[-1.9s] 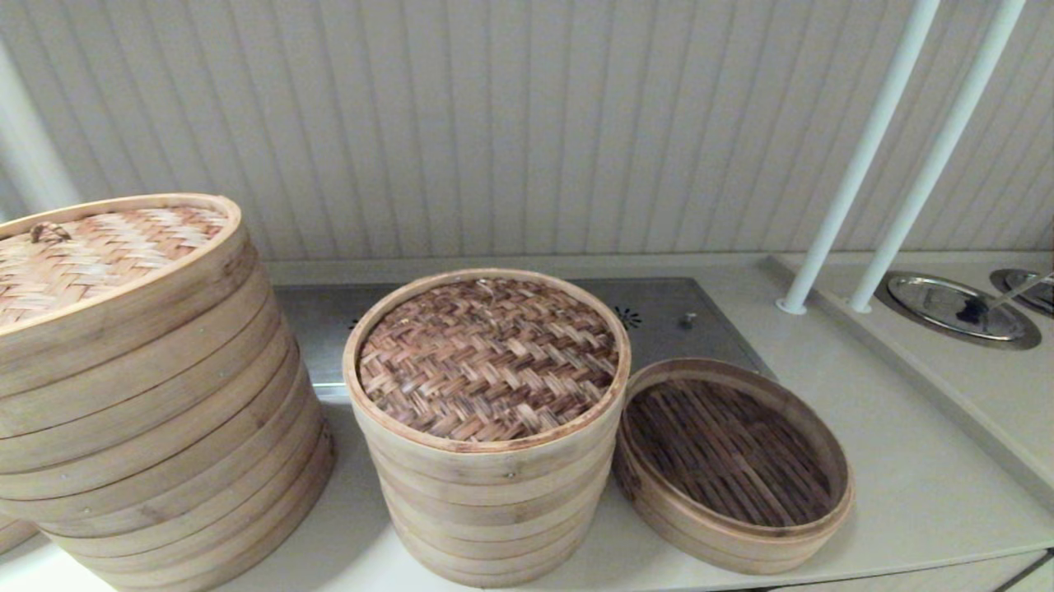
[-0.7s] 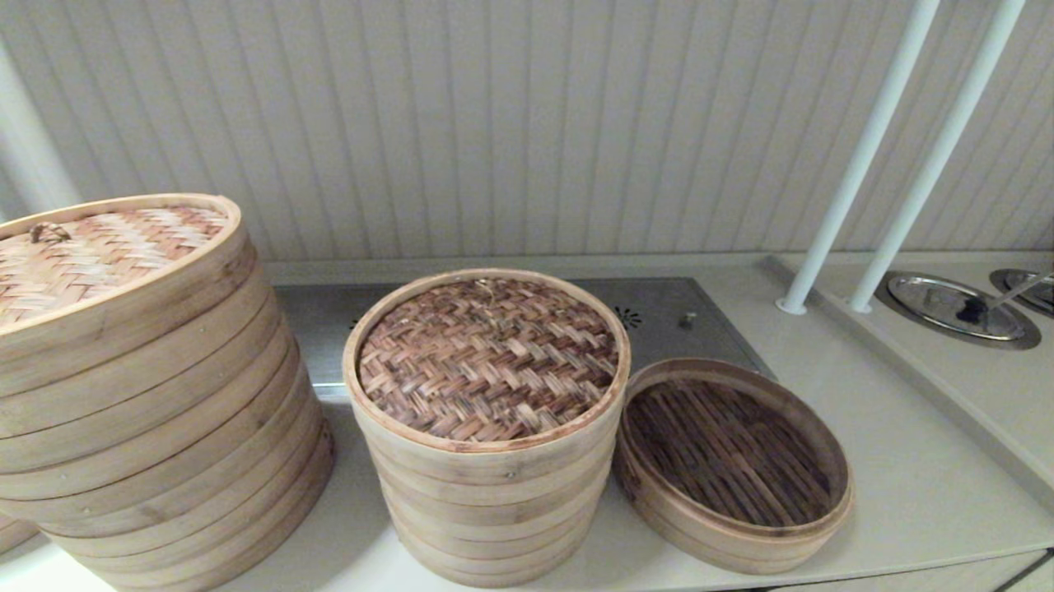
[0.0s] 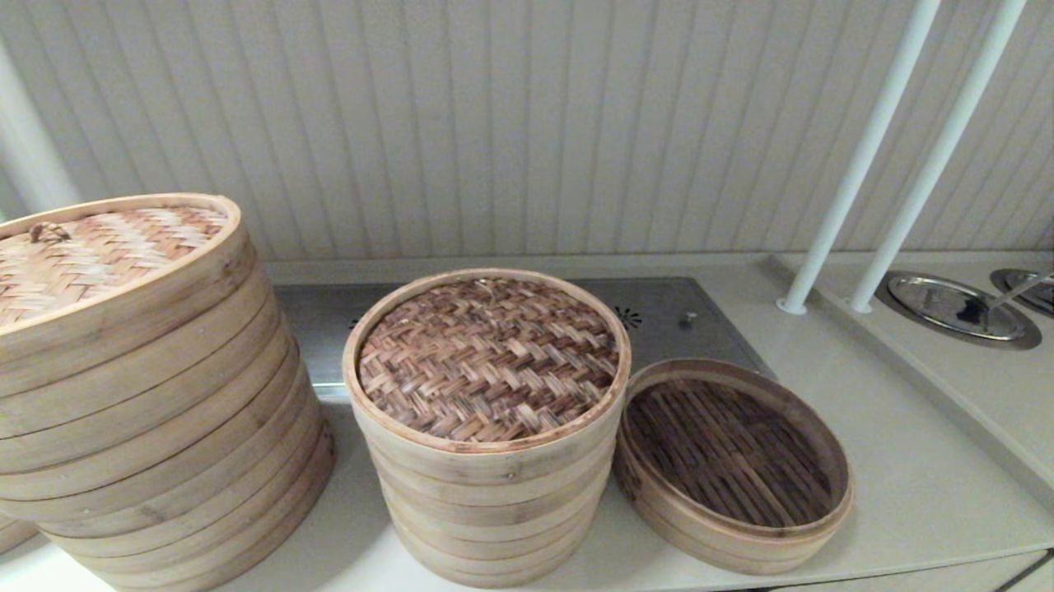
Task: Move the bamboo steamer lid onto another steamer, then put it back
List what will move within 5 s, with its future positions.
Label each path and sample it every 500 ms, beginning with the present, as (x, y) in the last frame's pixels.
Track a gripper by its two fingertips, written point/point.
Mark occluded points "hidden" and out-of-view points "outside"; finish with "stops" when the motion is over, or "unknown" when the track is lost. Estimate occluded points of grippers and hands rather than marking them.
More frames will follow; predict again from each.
dark woven bamboo steamer lid: (487, 372) (487, 372) (487, 372) (487, 372) (487, 372) (488, 371) (490, 370) (492, 367) (489, 338) (564, 283) (725, 243)
robot's right gripper: outside (753, 187)/(757, 186) (550, 296)/(572, 287) (476, 324)/(542, 292) (451, 338)/(528, 299) (463, 335)/(524, 304) (495, 320)/(498, 319) (495, 310)/(499, 308) (495, 276)/(499, 275) (555, 220)/(559, 219) (717, 185)/(721, 185)

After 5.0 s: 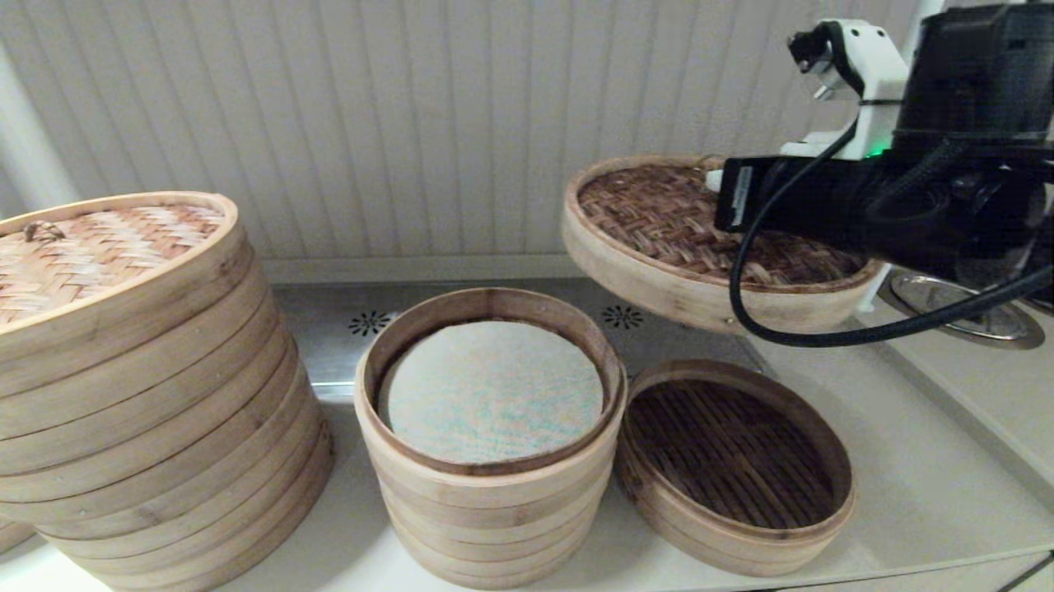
dark woven bamboo steamer lid: (725, 243) (814, 316) (812, 369) (796, 395) (782, 412) (768, 428) (753, 444) (749, 452) stops
robot's right gripper: (717, 185)/(721, 185) (817, 264)/(821, 264) (809, 315)/(813, 315) (791, 347)/(795, 348) (770, 360)/(773, 360) (746, 375)/(749, 376) (749, 399)/(753, 399) (754, 413)/(757, 414) (748, 422)/(751, 422) (731, 405)/(776, 408) (797, 362)/(839, 364)

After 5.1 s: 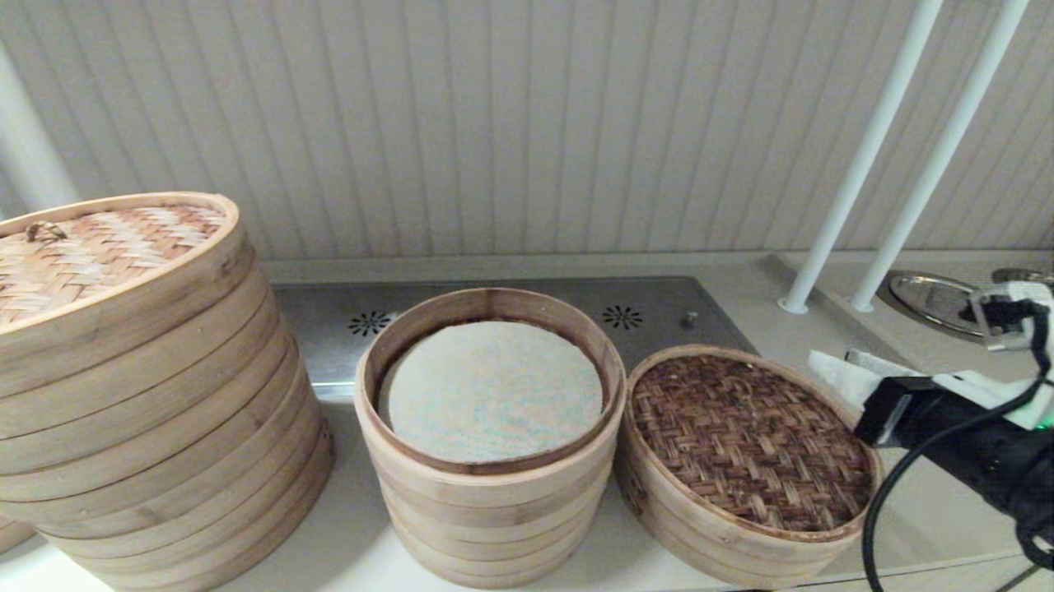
robot's right gripper: (813, 363)/(849, 364) (1028, 445)/(1033, 445) outside outside outside outside outside outside (1016, 573)/(1020, 573) (872, 439)/(875, 439) (745, 429)/(772, 422)

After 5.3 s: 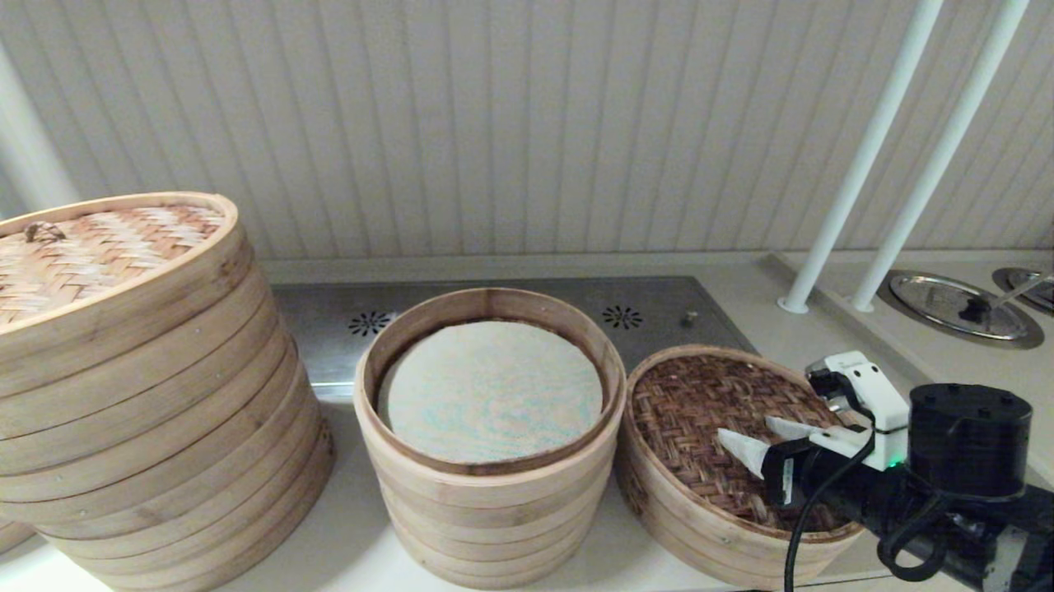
dark woven bamboo steamer lid: (753, 454) (753, 454) (753, 454) (753, 454) (754, 449) (759, 430) (772, 386) (785, 340) (799, 294) (711, 303) (623, 312)
robot's right gripper: (723, 439)/(770, 428) (711, 425)/(776, 414) (714, 411)/(775, 404) (742, 413)/(745, 412) (745, 402)/(748, 402) (754, 381)/(757, 381) (775, 348)/(778, 348) (798, 289)/(801, 289) (795, 234)/(798, 234) (715, 204)/(718, 205) (616, 228)/(619, 228)

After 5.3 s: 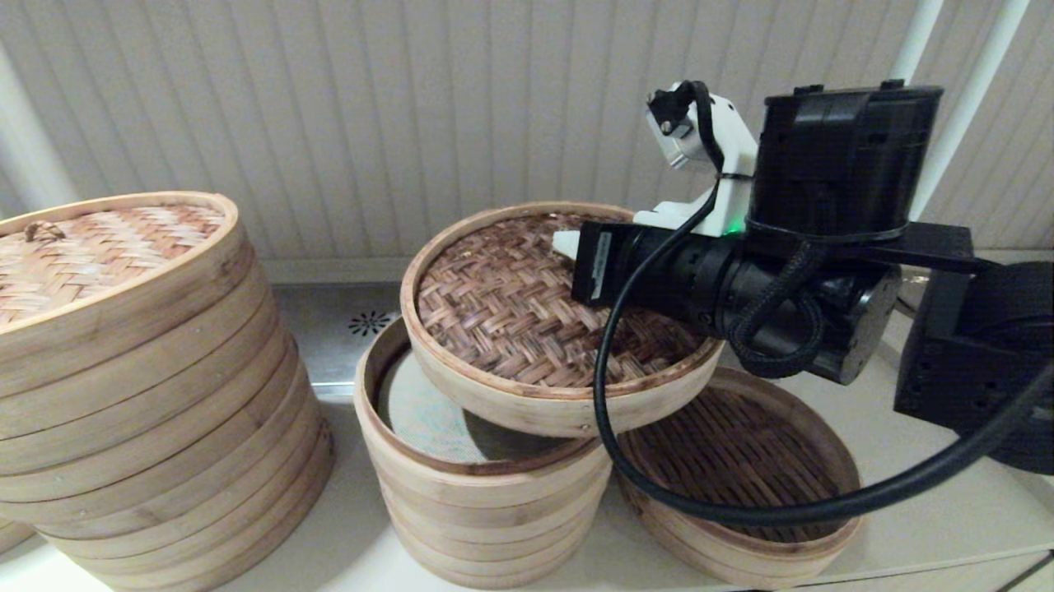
dark woven bamboo steamer lid: (565, 317) (520, 359) (491, 382) (478, 389) (483, 386) (480, 381) (489, 367) stops
robot's right gripper: (568, 246)/(571, 246) (522, 294)/(525, 293) (493, 311)/(497, 310) (487, 323)/(490, 322) (481, 323)/(485, 322) (481, 315)/(485, 314) (491, 301)/(494, 300) (487, 313)/(490, 312) (493, 312)/(496, 312) (486, 316)/(505, 312) (468, 308)/(528, 298)

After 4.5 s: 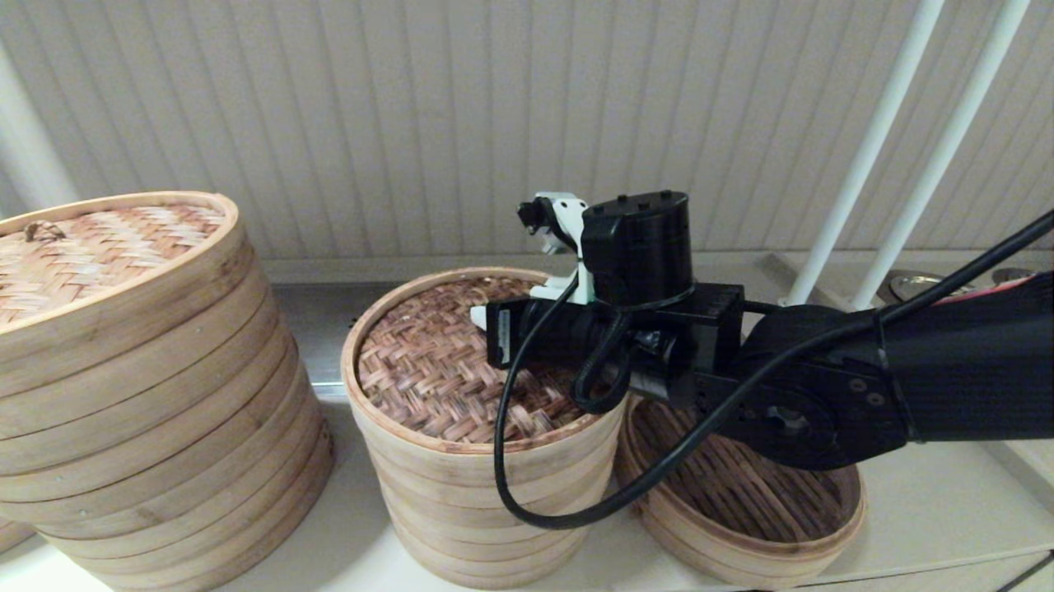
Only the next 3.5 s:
robot's right gripper: (484, 316)/(507, 312) (468, 305)/(530, 295) (580, 229)/(654, 230) (786, 258)/(806, 259) (945, 423)/(948, 423) (1001, 584)/(1005, 583) outside outside

